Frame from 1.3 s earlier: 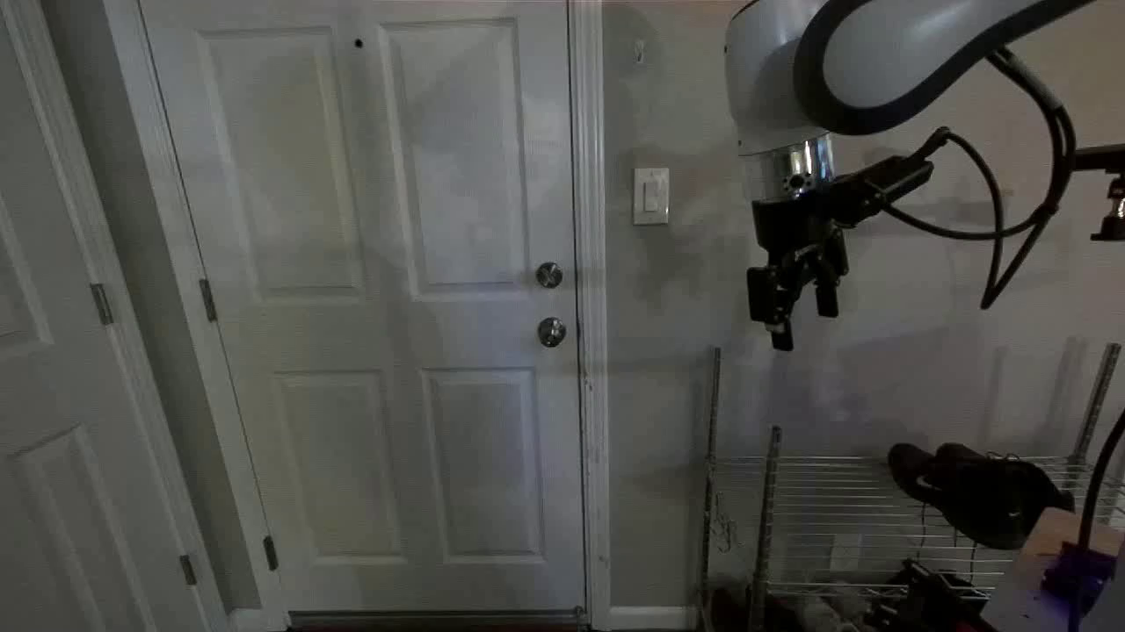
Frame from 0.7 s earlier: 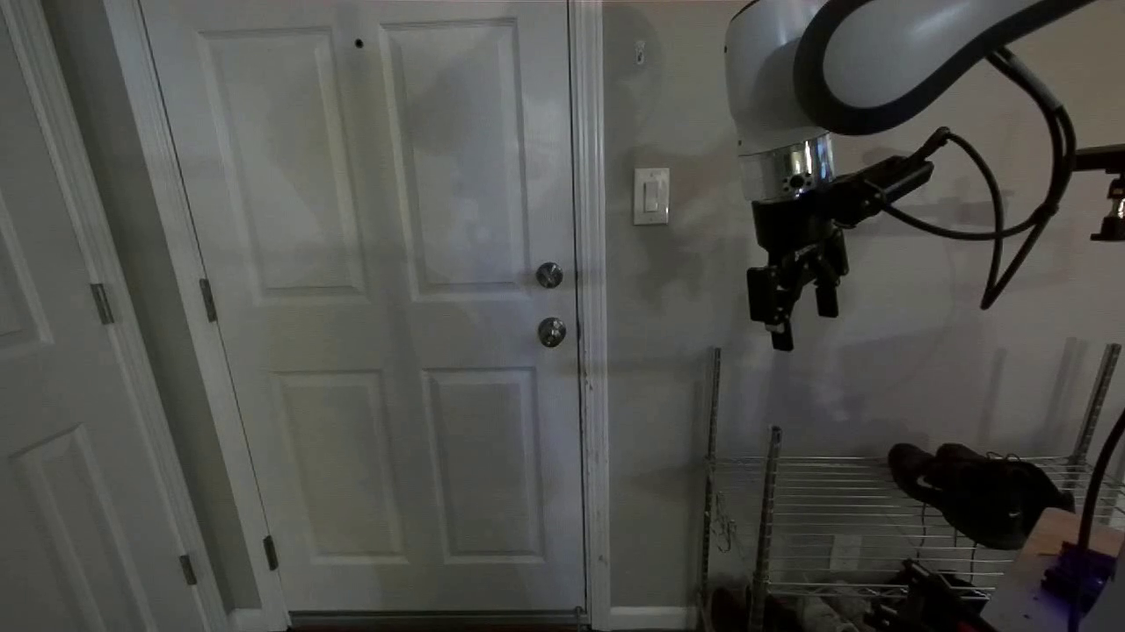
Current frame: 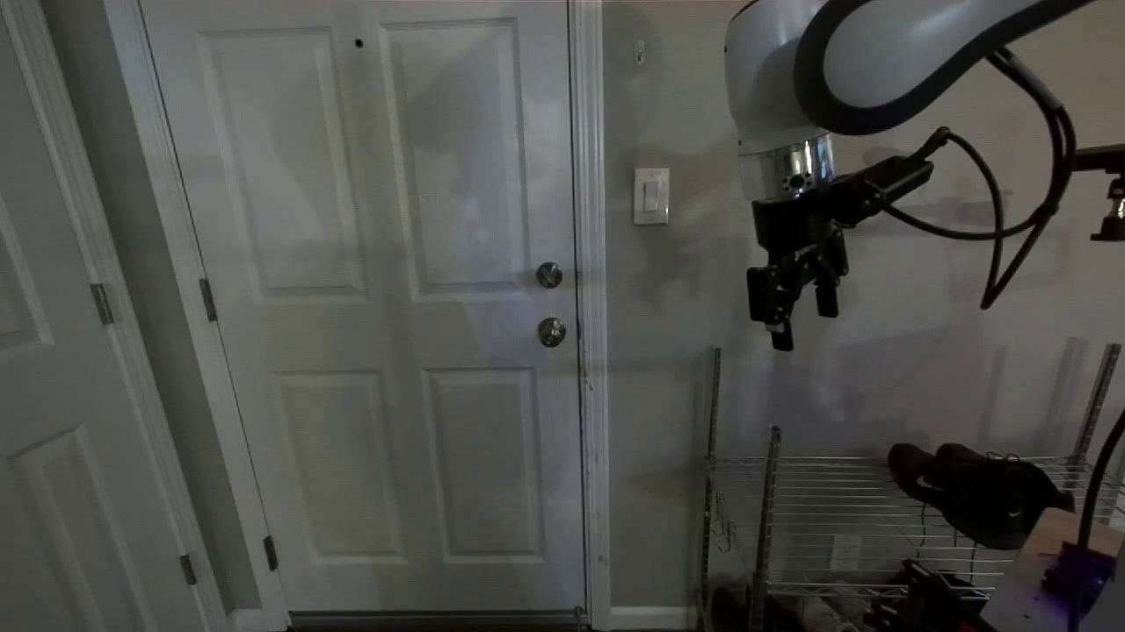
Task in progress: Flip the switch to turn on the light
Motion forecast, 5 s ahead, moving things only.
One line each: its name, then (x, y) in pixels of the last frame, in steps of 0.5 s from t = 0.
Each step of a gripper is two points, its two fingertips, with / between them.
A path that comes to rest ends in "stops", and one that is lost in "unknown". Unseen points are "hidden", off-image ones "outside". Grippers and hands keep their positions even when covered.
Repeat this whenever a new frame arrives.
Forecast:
gripper: (828, 315)/(786, 346) (828, 321)/(786, 352) (810, 326)/(773, 358) (790, 298)/(761, 332) (763, 261)/(735, 294) (750, 287)/(724, 320) (721, 294)/(692, 331) (720, 268)/(687, 308) (716, 235)/(677, 267) (712, 204)/(671, 233) (704, 204)/(675, 225)

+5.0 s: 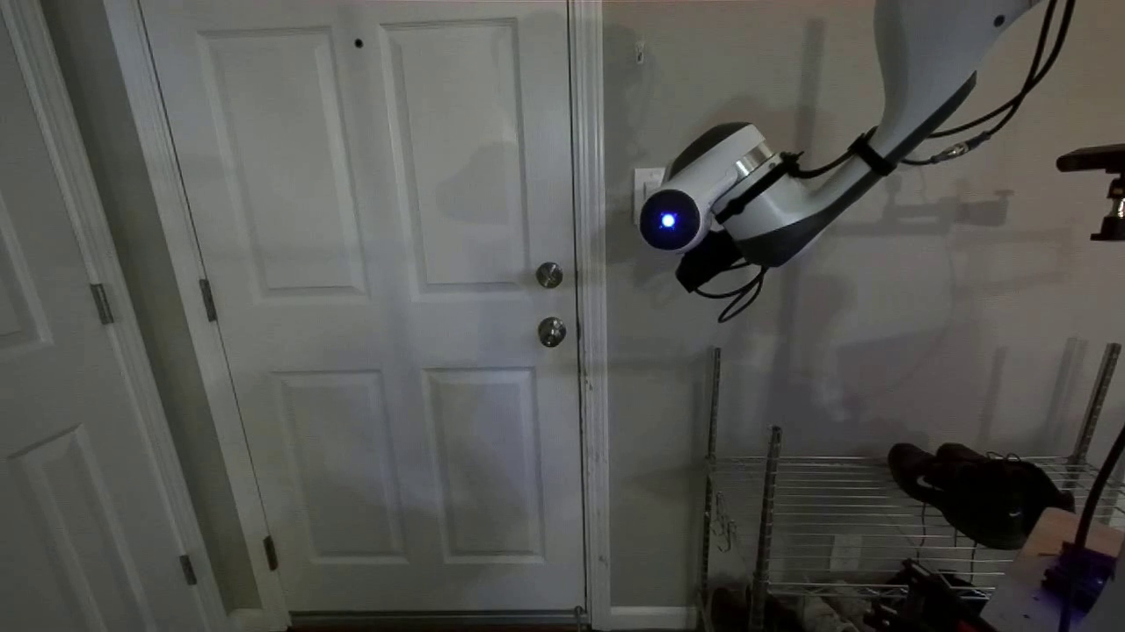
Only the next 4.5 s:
gripper: (704, 204)/(675, 225) (678, 195)/(670, 202) (677, 196)/(676, 198) (671, 195)/(669, 196) (670, 195)/(669, 197) (670, 195)/(669, 197) (663, 187)/(660, 189) (659, 176)/(657, 177) stops

